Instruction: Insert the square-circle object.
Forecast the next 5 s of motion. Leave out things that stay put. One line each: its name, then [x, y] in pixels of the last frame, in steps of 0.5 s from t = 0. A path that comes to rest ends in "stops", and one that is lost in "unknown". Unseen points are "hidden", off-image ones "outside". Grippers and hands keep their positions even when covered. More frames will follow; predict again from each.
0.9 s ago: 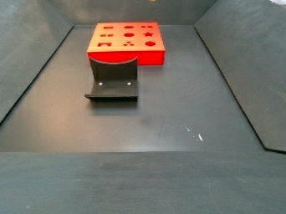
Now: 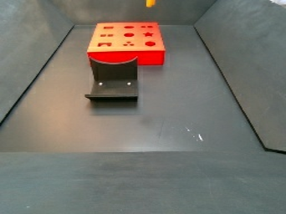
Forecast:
yellow two-pronged square-circle peg: [151, 3] [154, 7] [153, 7] [151, 8] [150, 8] [148, 9] [147, 11] [146, 12] [149, 13] [147, 13] [145, 13]

